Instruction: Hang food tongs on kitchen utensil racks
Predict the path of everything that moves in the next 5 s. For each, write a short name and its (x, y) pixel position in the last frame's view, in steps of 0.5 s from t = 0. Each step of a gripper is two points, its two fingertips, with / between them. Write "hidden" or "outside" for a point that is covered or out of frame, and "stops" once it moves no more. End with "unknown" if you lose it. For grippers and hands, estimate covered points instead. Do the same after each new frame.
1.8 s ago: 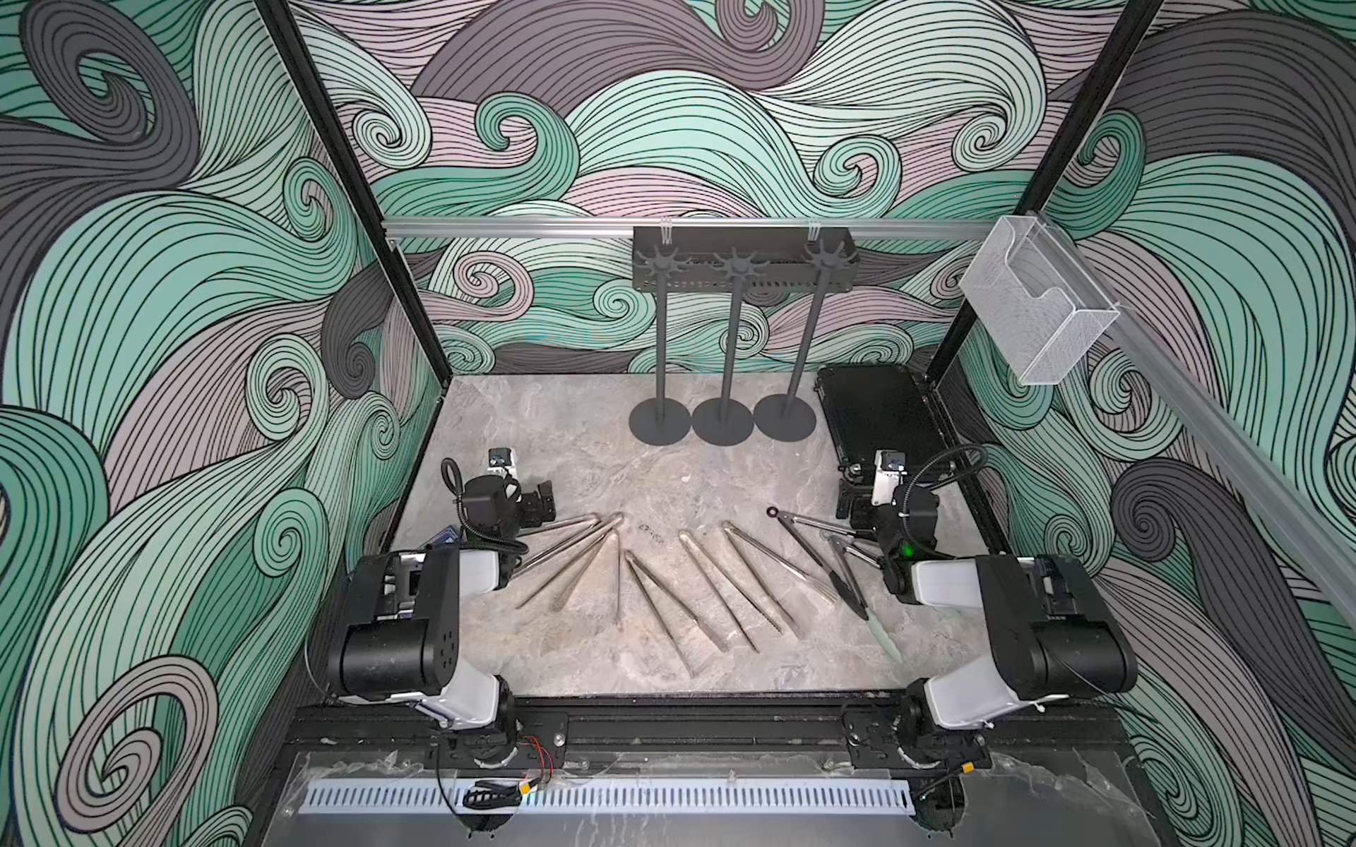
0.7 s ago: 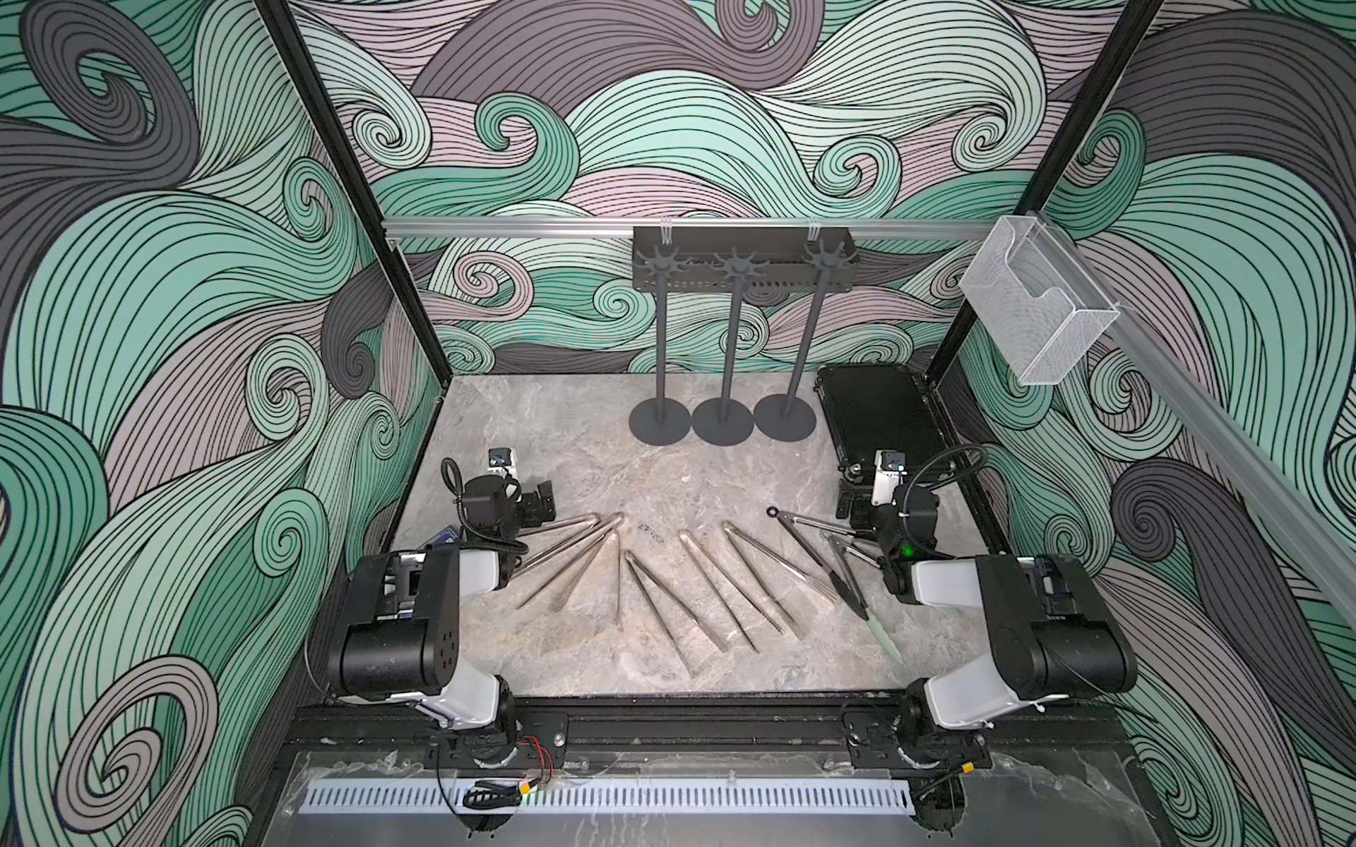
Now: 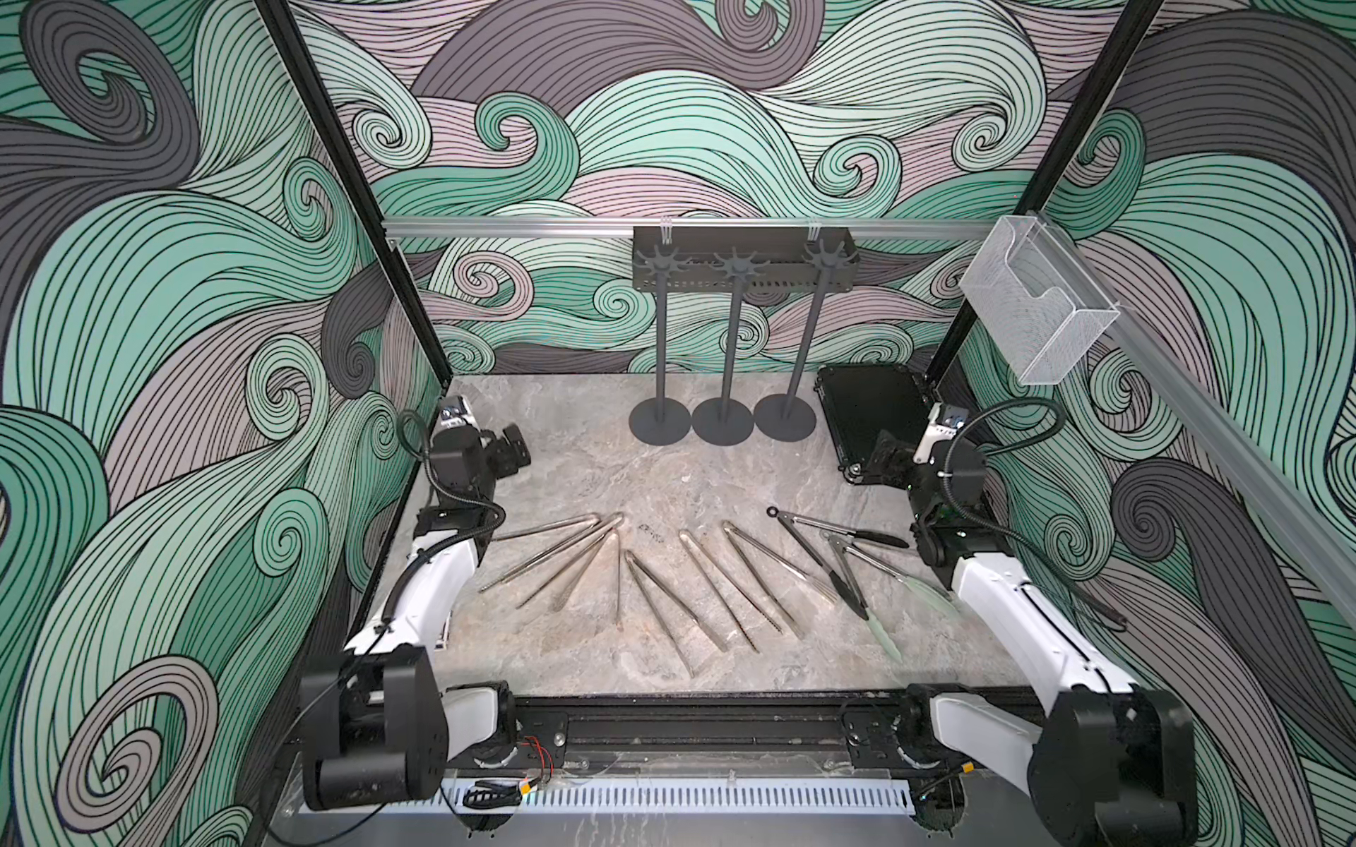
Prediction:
dark grey utensil rack stand: (659, 349) (659, 349) (659, 349) (659, 349) (659, 349) (644, 359) (618, 376) (565, 402) (546, 407) stops
robot's left gripper: (461, 446)/(514, 430) (539, 436)/(593, 437) (620, 393)/(666, 409) (632, 339)/(677, 351) (646, 332)/(675, 340) (659, 331)/(666, 333) (621, 353)/(629, 355) (550, 385)/(560, 385) (534, 385)/(543, 385) stops
robot's right gripper: (881, 435)/(937, 449) (879, 472)/(936, 489) (866, 471)/(920, 486) (864, 467)/(917, 482) (861, 469)/(914, 483) stops

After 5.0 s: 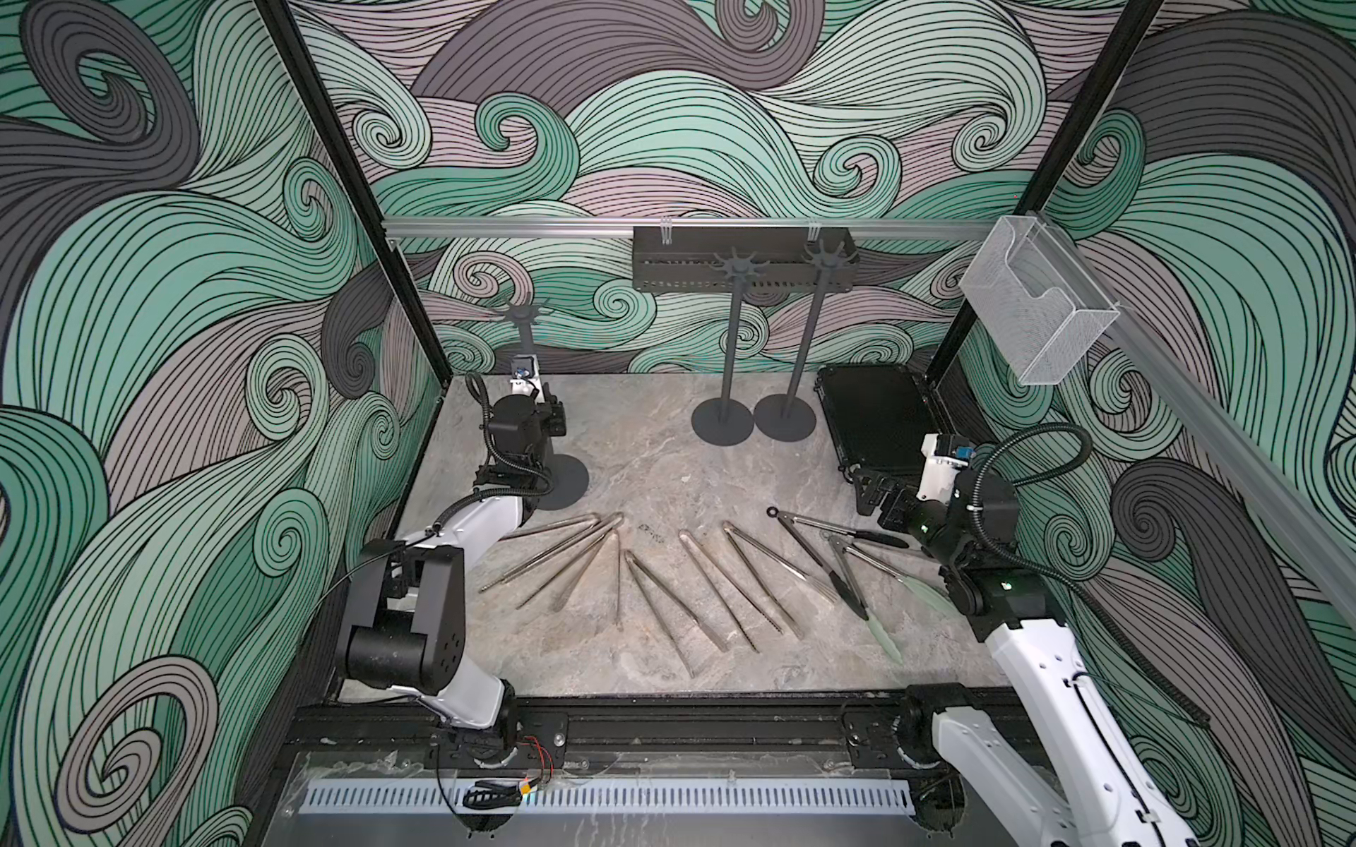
robot's left gripper: (535, 386)/(544, 386) (532, 393)/(541, 393) (536, 393)/(545, 393) (547, 393)/(556, 393) (554, 396)/(566, 396) (557, 399)/(565, 400) (560, 390)/(569, 391) (565, 385)/(573, 386) (554, 382)/(585, 387) (522, 369)/(577, 377) (490, 427)/(549, 425)
robot's right gripper: (855, 472)/(904, 484) (856, 473)/(905, 484) (856, 473)/(905, 485) (857, 473)/(906, 485) (856, 473)/(905, 485) (857, 473)/(906, 485) (855, 475)/(904, 486) (854, 476)/(903, 488) (854, 476)/(903, 488) (853, 476)/(902, 488) (813, 502)/(862, 506)

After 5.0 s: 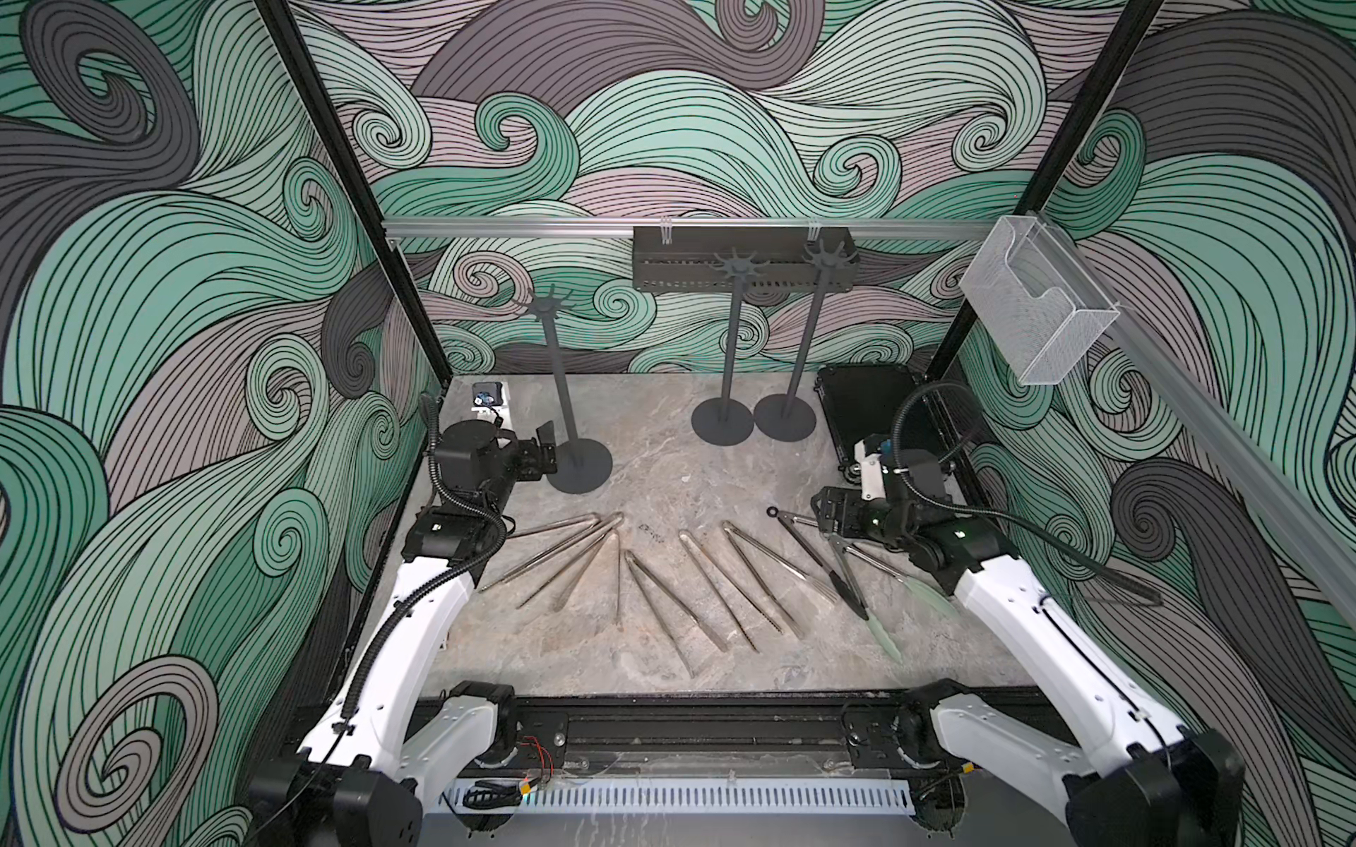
black-tipped steel tongs: (837, 553) (837, 553) (837, 553) (837, 553) (822, 533) (808, 503) (739, 447) (670, 406) (646, 399) (646, 428) (701, 404)
robot's left gripper: (490, 427)/(549, 425) (489, 474)/(546, 459) (505, 486)/(559, 472) (506, 487)/(560, 473) (507, 490)/(561, 476) (508, 487)/(561, 474) (508, 486)/(562, 476) (518, 485)/(571, 480) (522, 484)/(574, 479) (570, 458)/(600, 469) (587, 430)/(612, 468)
robot's right gripper: (813, 502)/(861, 506) (797, 539)/(829, 534) (791, 545)/(814, 539) (793, 546)/(804, 543) (794, 538)/(799, 536) (789, 474)/(793, 472) (707, 418)/(711, 415) (646, 385)/(649, 381) (623, 370)/(626, 366) (621, 402)/(623, 399) (687, 369)/(686, 367)

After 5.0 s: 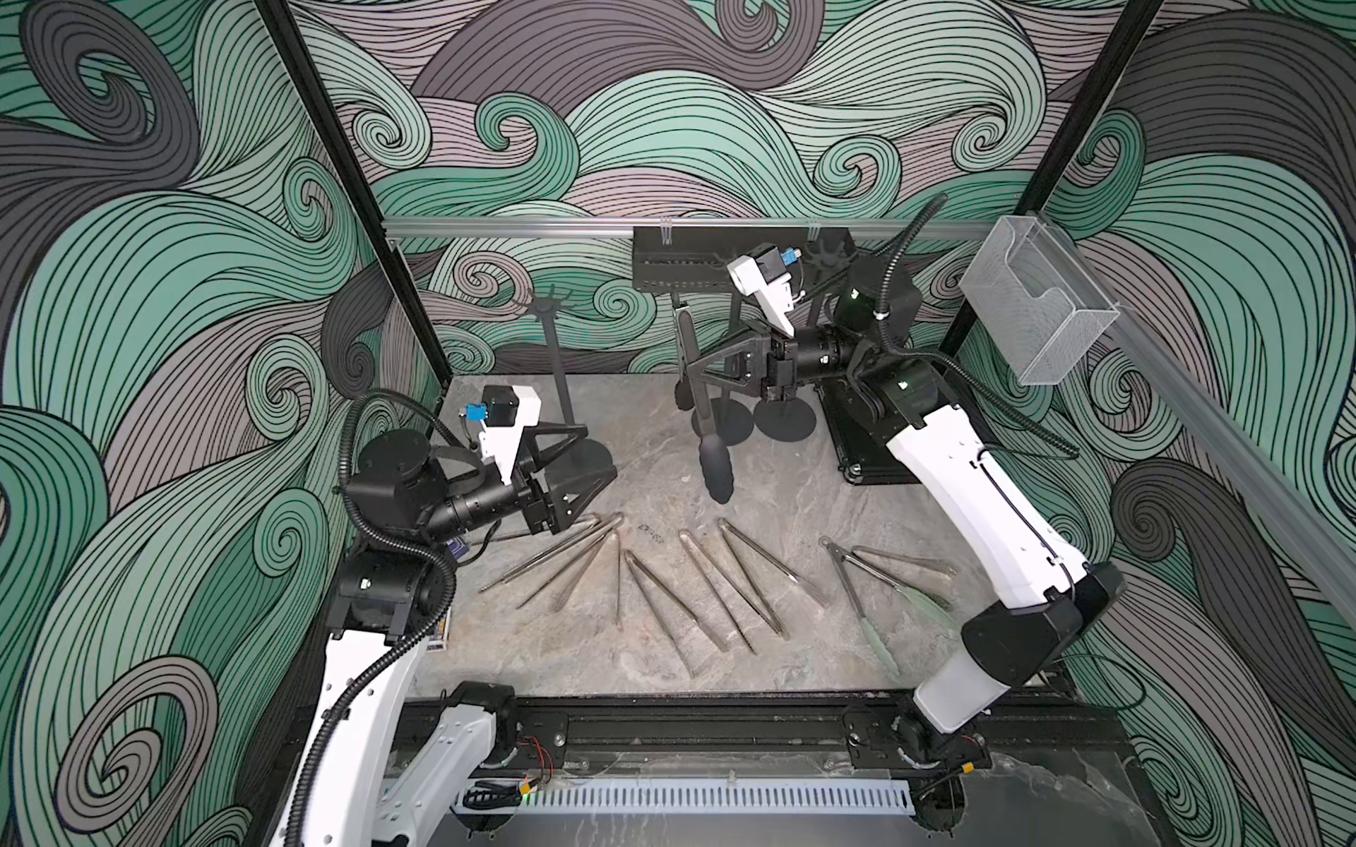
black-tipped steel tongs: (701, 404) (674, 435) (653, 452) (638, 442) (594, 412) (527, 388) (505, 393) (504, 389) (517, 386) stops
robot's left gripper: (587, 430)/(612, 468) (623, 389)/(639, 435) (646, 395)/(653, 413) (634, 394)/(637, 398) (586, 376)/(590, 379) (505, 372)/(509, 373) (491, 388)/(495, 390) (493, 379)/(497, 381) (515, 379)/(518, 380) stops
robot's right gripper: (687, 369)/(686, 367) (659, 403)/(656, 401) (633, 408)/(629, 407) (635, 399)/(624, 393) (747, 374)/(739, 365) (784, 409)/(784, 399) stops

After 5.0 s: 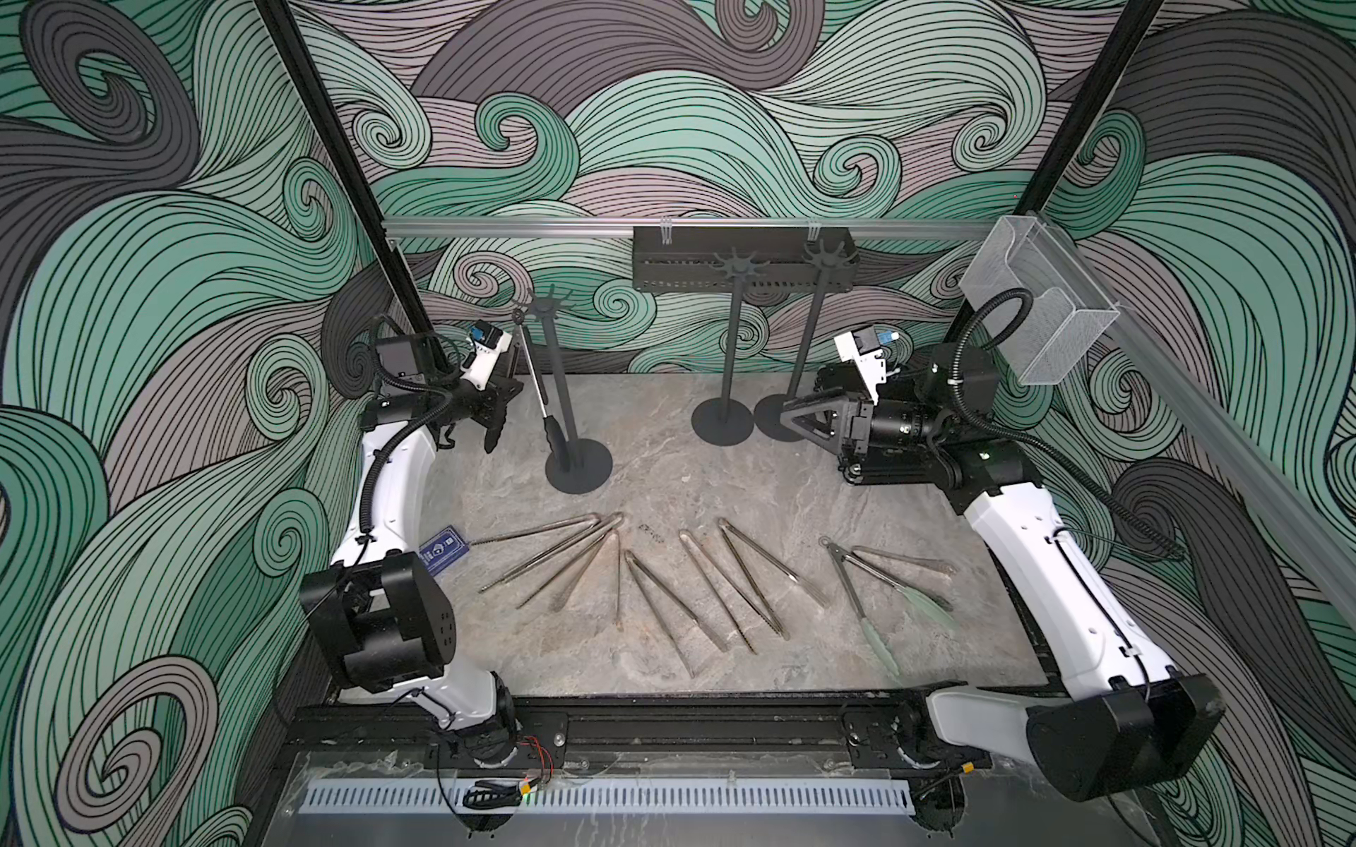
black-tipped steel tongs: (525, 388) (545, 384) stops
slim steel tongs: (536, 544) (536, 544) (536, 544) (536, 544) (536, 544) (536, 544) (536, 544) (538, 545) (539, 542) (535, 527) (539, 497)
robot's left gripper: (518, 383)/(521, 385) (527, 383)/(530, 385) (523, 392)/(538, 400) (512, 402)/(535, 415) (485, 437)/(516, 449) (517, 505)/(541, 517) (531, 527)/(545, 536) (537, 523)/(549, 532) (548, 535)/(552, 538) (552, 536)/(553, 537) (546, 503)/(547, 504)
robot's right gripper: (781, 417)/(784, 407) (781, 417)/(784, 408) (782, 417)/(784, 408) (782, 417)/(785, 407) (780, 428)/(787, 419) (776, 451)/(787, 439) (779, 460)/(793, 446) stops

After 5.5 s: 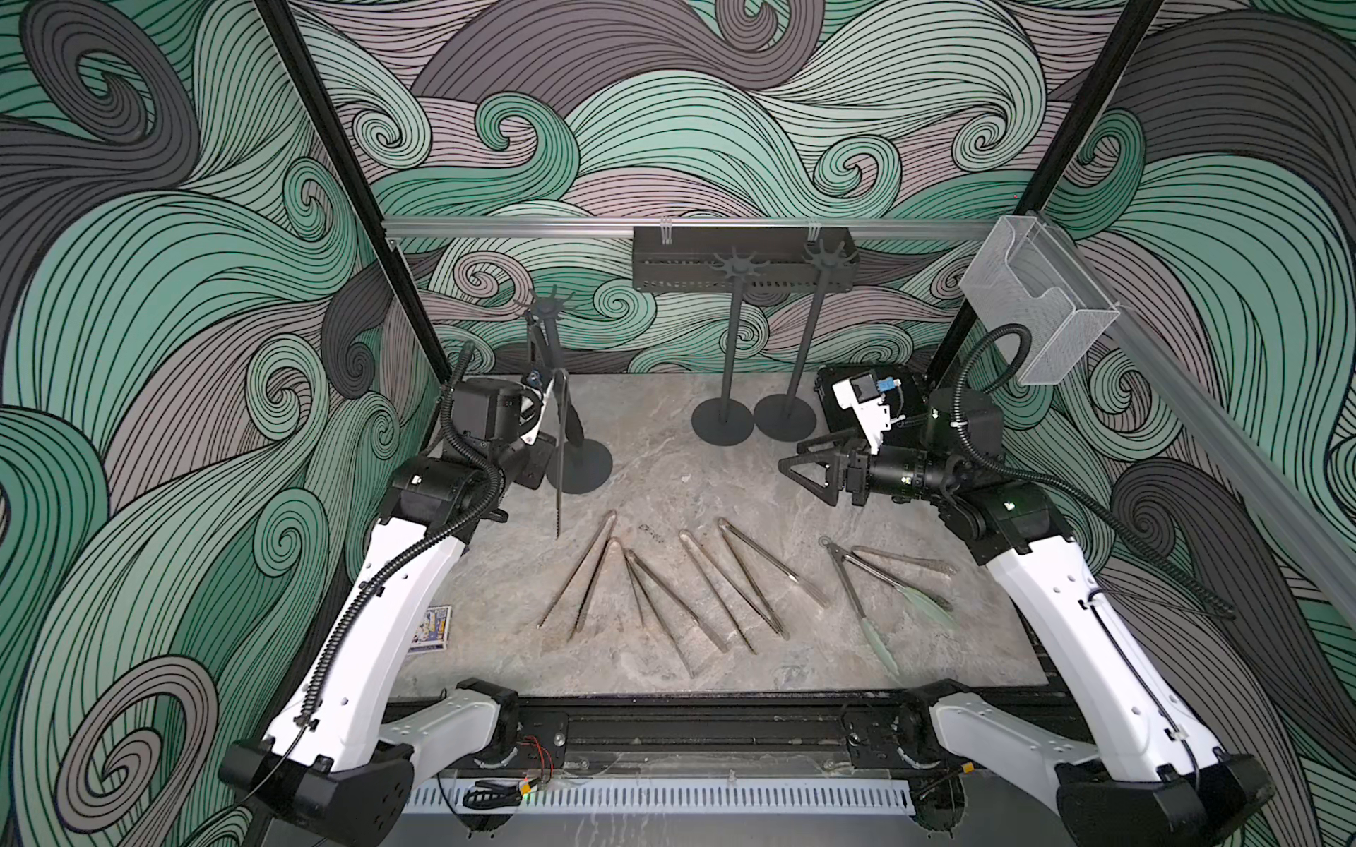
slim steel tongs: (551, 453) (540, 407) (534, 395) (534, 392) (531, 393) (530, 392) (537, 394) (538, 391) (536, 388) stops
robot's left gripper: (528, 436)/(529, 436) (544, 396)/(545, 396) (536, 387)/(538, 387) (536, 381)/(537, 381) (531, 387)/(533, 387) (535, 383)/(537, 383) (537, 382)/(538, 382) (540, 380)/(541, 380) (530, 375)/(532, 375) (524, 376)/(525, 376) (536, 381)/(537, 381)

